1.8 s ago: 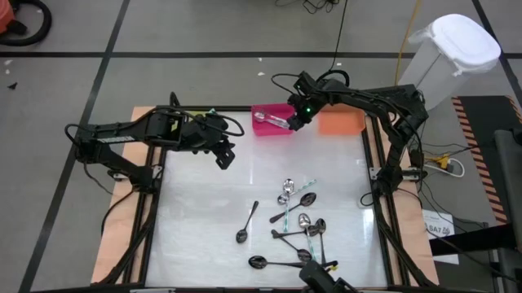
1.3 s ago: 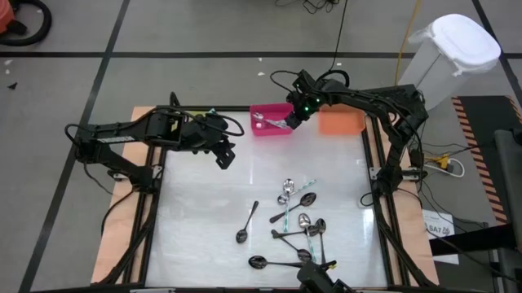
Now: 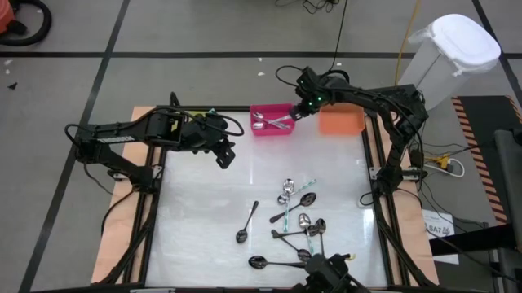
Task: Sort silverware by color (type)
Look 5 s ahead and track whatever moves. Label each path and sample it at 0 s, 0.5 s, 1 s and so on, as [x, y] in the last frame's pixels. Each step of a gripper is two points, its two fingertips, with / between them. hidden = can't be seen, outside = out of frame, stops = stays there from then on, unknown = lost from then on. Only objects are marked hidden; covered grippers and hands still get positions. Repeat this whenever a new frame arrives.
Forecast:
robot's right gripper: [300, 113]/[300, 113] [298, 113]/[298, 113] [295, 119]/[295, 119] [294, 116]/[294, 116] [290, 105]/[290, 105] [286, 109]/[286, 109] [295, 118]/[295, 118] [298, 157]/[298, 156] [302, 183]/[302, 178] [308, 187]/[305, 179] [313, 190]/[310, 183]

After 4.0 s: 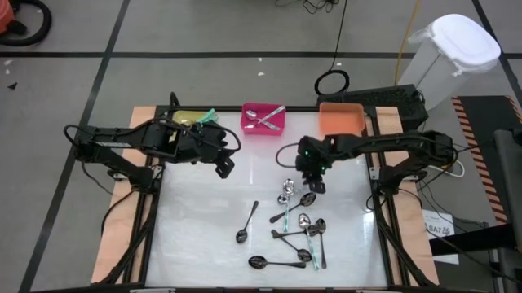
silver spoon with patterned handle: [297, 191] [296, 192] [295, 192] [294, 192] [293, 190] [292, 188] [289, 179] [282, 170] [277, 164] [273, 152] [267, 130]
silver spoon with patterned handle: [287, 204] [288, 204] [289, 204] [290, 203] [290, 203] [288, 202] [283, 196] [280, 188] [278, 189] stops
robot's left gripper: [229, 144]/[235, 152] [229, 145]/[235, 153] [228, 145]/[235, 152] [228, 145]/[235, 152] [229, 145]/[236, 152] [235, 152]/[242, 159] [241, 153]/[248, 160] [241, 153]/[248, 160] [241, 153]/[247, 160] [241, 153]/[248, 160] [249, 149]/[255, 157]
robot's right gripper: [302, 183]/[302, 178] [308, 187]/[305, 179] [313, 190]/[310, 183] [310, 187]/[308, 181] [306, 187]/[304, 180] [306, 185]/[306, 184] [304, 179]/[304, 178] [297, 169]/[297, 168] [293, 165]/[293, 164] [290, 155]/[290, 154] [284, 140]/[284, 138]

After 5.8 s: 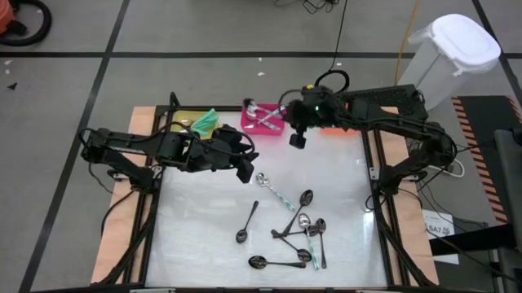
silver spoon with patterned handle: [264, 110] [263, 92] [255, 99] [257, 110] [261, 112] [261, 112] [262, 123] stops
robot's left gripper: [253, 147]/[259, 154] [252, 144]/[259, 151] [252, 140]/[259, 147] [251, 140]/[258, 147] [248, 138]/[256, 144] [249, 138]/[256, 145] [249, 139]/[256, 146] [240, 146]/[247, 153] [254, 161]/[257, 171] [278, 178]/[278, 188] [279, 187]/[277, 196]
robot's right gripper: [282, 118]/[283, 117] [278, 101]/[278, 100] [270, 106]/[271, 105] [271, 118]/[272, 117] [274, 118]/[274, 117] [273, 119]/[274, 117] [274, 118]/[277, 114] [291, 117]/[293, 113] [314, 135]/[316, 130] [330, 149]/[332, 144] [341, 150]/[342, 145]

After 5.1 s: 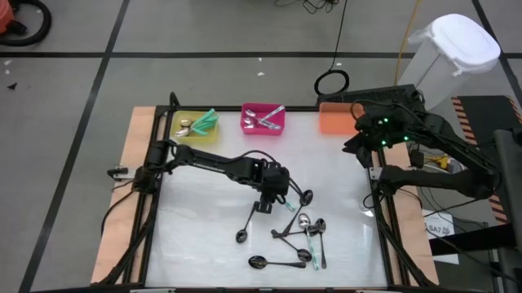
silver spoon with patterned handle: [276, 191] [276, 191] [275, 191] [277, 185] [288, 150] [274, 124] [272, 113] [269, 94] [271, 108] [268, 112] [266, 114]
robot's left gripper: [278, 188]/[276, 197] [278, 185]/[275, 193] [278, 189]/[275, 196] [282, 188]/[281, 189] [289, 146]/[289, 147] [277, 124]/[277, 125] [273, 114]/[273, 115] [270, 95]/[270, 95] [276, 105]/[277, 106] [270, 111]/[270, 112] [265, 114]/[266, 115]
robot's right gripper: [342, 150]/[344, 145] [344, 149]/[345, 145] [343, 148]/[345, 144] [330, 130]/[333, 127] [324, 119]/[328, 116] [339, 109]/[343, 108] [333, 114]/[337, 111] [329, 115]/[333, 111] [336, 118]/[340, 114] stops

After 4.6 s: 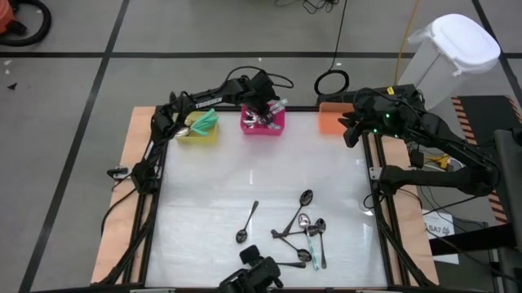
silver spoon with patterned handle: [262, 124] [262, 124] [260, 125] [259, 125] [259, 125] [259, 125] [259, 125] [261, 126] [266, 131] stops
silver spoon with patterned handle: [267, 112] [266, 115] [263, 118] [262, 118] [262, 118] [262, 118] [262, 118] [264, 120] [268, 123] stops
robot's left gripper: [267, 110]/[268, 111] [266, 114]/[267, 115] [261, 118]/[262, 120] [264, 107]/[266, 111] [268, 123]/[269, 127] [266, 128]/[266, 132] [263, 129]/[264, 132] [271, 130]/[271, 131] [278, 136]/[278, 137] [278, 130]/[278, 135] [273, 125]/[275, 130]

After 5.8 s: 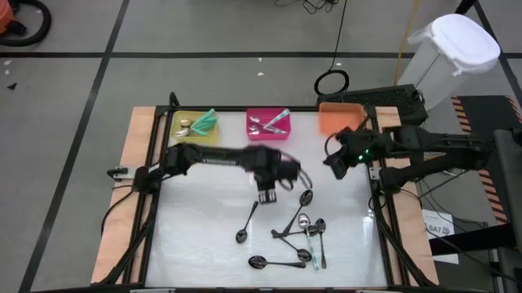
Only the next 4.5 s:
silver spoon with patterned handle: [309, 240] [309, 240] [309, 240] [309, 240] [309, 240] [309, 240] [310, 239] [313, 237] [309, 222] [303, 208]
robot's left gripper: [265, 177]/[266, 183] [248, 184]/[248, 191] [218, 181]/[220, 187] [205, 182]/[206, 188] [204, 187]/[207, 193] [196, 190]/[200, 195] [196, 191]/[199, 197] [198, 188]/[201, 194] [209, 185]/[209, 186] [221, 179]/[221, 179]
robot's right gripper: [324, 163]/[327, 160] [312, 194]/[316, 190] [313, 227]/[318, 224] [312, 243]/[317, 241] [309, 241]/[314, 239] [307, 244]/[311, 242] [311, 241]/[312, 241] [313, 240]/[314, 239] [308, 224]/[309, 223] [303, 210]/[304, 209]

